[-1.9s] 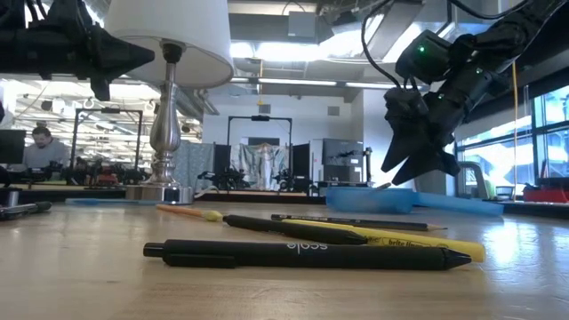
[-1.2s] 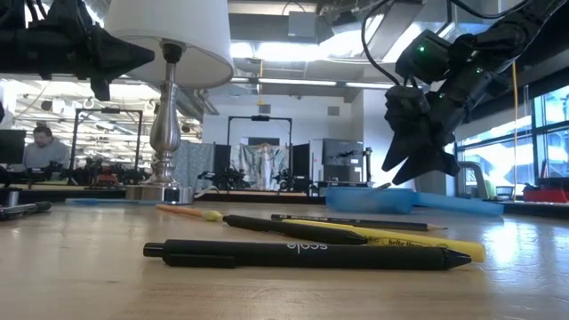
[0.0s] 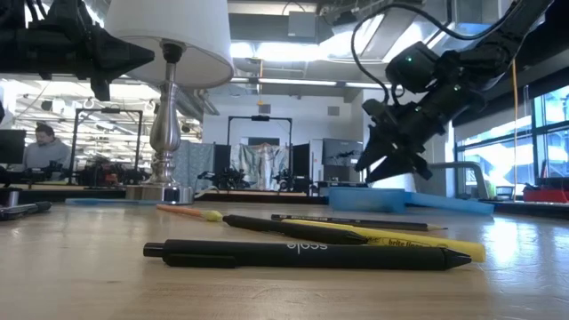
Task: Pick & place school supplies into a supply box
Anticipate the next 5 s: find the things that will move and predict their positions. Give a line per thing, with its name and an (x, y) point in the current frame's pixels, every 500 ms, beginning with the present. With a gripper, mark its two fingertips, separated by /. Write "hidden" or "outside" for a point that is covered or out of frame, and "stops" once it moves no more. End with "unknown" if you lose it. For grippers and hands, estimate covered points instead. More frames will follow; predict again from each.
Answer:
pink scissors: hidden hidden hidden hidden hidden hidden hidden (24, 194) (165, 112) (317, 38) (362, 3)
black pen: (20, 211) (20, 211) (20, 211) (20, 211) (20, 211) (25, 210) (37, 210) (45, 210) stops
robot's left gripper: (154, 57)/(154, 56) (151, 57)/(151, 57) (153, 46)/(148, 38) (152, 59)/(137, 50) (28, 148)/outside outside outside outside (137, 142)/(131, 136) (346, 33)/(347, 25) outside
robot's right gripper: (355, 170)/(365, 181) (352, 157)/(355, 167) (351, 157)/(356, 164) (365, 170)/(369, 179) (371, 177)/(376, 185) (372, 178)/(377, 186) (373, 179)/(378, 187) (390, 174)/(388, 187) (377, 125)/(369, 143) (376, 74)/(363, 96) (369, 38)/(355, 61)

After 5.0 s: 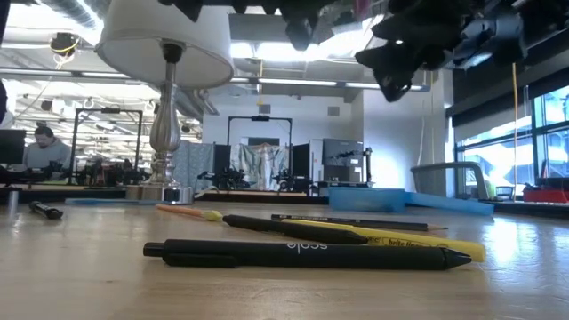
robot's right gripper: (369, 38)/(355, 61) outside/(376, 19) outside outside outside outside outside outside outside outside outside

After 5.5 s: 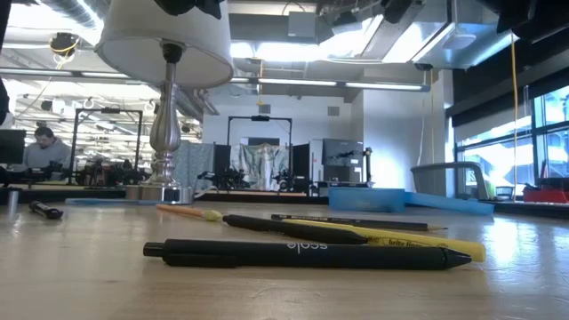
pink scissors: hidden hidden (366, 68) (366, 107) (366, 156) (366, 187) (366, 194) (368, 203) stops
robot's left gripper: outside (351, 6)/outside (315, 76)/(312, 66) (315, 78)/(314, 68) (315, 78)/(314, 68) (311, 82)/(309, 70) (260, 125)/(258, 115) (220, 145)/(218, 136) (216, 153)/(207, 152) (233, 158)/(224, 158) (132, 178)/(115, 176)
robot's right gripper: outside outside (406, 68)/(408, 68) (400, 140)/(403, 140) (394, 181)/(397, 181) (388, 190)/(393, 191) (387, 187)/(397, 187) (380, 123)/(388, 127) (377, 112)/(383, 119) (378, 113)/(383, 122) (382, 119)/(387, 127)

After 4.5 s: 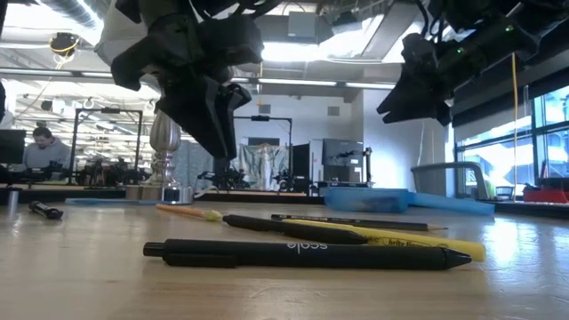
black pen: (45, 211) (45, 211) (45, 211) (45, 211) (45, 211) (45, 211) (45, 211) (40, 211) (75, 185) (259, 114) (318, 81)
robot's left gripper: (233, 158)/(224, 158) (132, 178)/(115, 176) (82, 183)/(60, 182) (95, 186)/(75, 185) (124, 187)/(91, 183) (61, 205)/(22, 206) (57, 219)/(28, 222) (48, 220)/(40, 221) (85, 188)/(82, 188) (291, 100)/(291, 98) (358, 21)/(359, 19)
robot's right gripper: (378, 113)/(383, 122) (382, 119)/(387, 127) (382, 119)/(388, 127) (383, 120)/(388, 127) (384, 122)/(390, 129) (388, 126)/(393, 134) (388, 126)/(393, 133) (388, 126)/(393, 133) (388, 126)/(393, 133) (370, 68)/(368, 80) (379, 16)/(371, 31)

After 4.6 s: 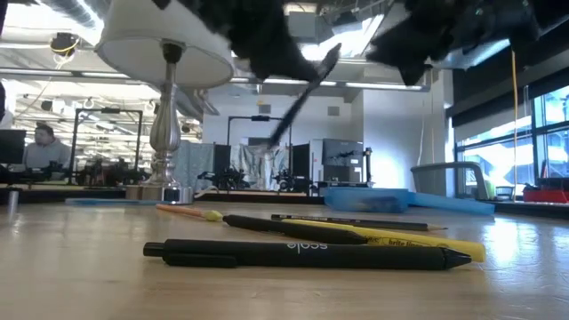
black pen: (302, 98) (322, 77) (342, 57) (355, 41) (359, 33) (362, 29) (362, 30) (362, 83) (370, 134) (366, 163) (356, 181)
robot's left gripper: (319, 77)/(319, 76) (359, 19)/(360, 17) (362, 10)/(362, 8) (362, 9)/(363, 7) outside outside (354, 17)/(357, 10) (246, 98)/(247, 95) (157, 144)/(159, 146) (99, 179)/(101, 183) (96, 181)/(98, 185)
robot's right gripper: (370, 44)/(366, 57) (380, 12)/(371, 28) (375, 8)/(367, 30) outside/(362, 9) outside outside outside (341, 45)/(341, 49) (354, 111)/(356, 114) (348, 146)/(350, 148) (336, 170)/(339, 171)

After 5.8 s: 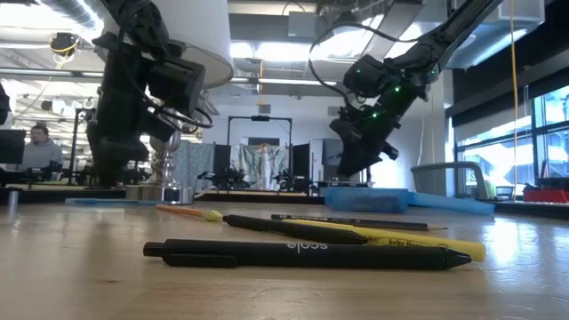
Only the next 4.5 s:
robot's left gripper: (102, 176)/(106, 186) (88, 206)/(91, 214) (99, 176)/(106, 185) (70, 182)/(78, 193) (62, 194)/(69, 204) (70, 199)/(80, 206) (101, 193)/(118, 195) (111, 188)/(136, 185) (86, 206)/(111, 203) (109, 201)/(130, 195)
robot's right gripper: (340, 174)/(347, 176) (351, 183)/(358, 184) (354, 185)/(361, 186) stops

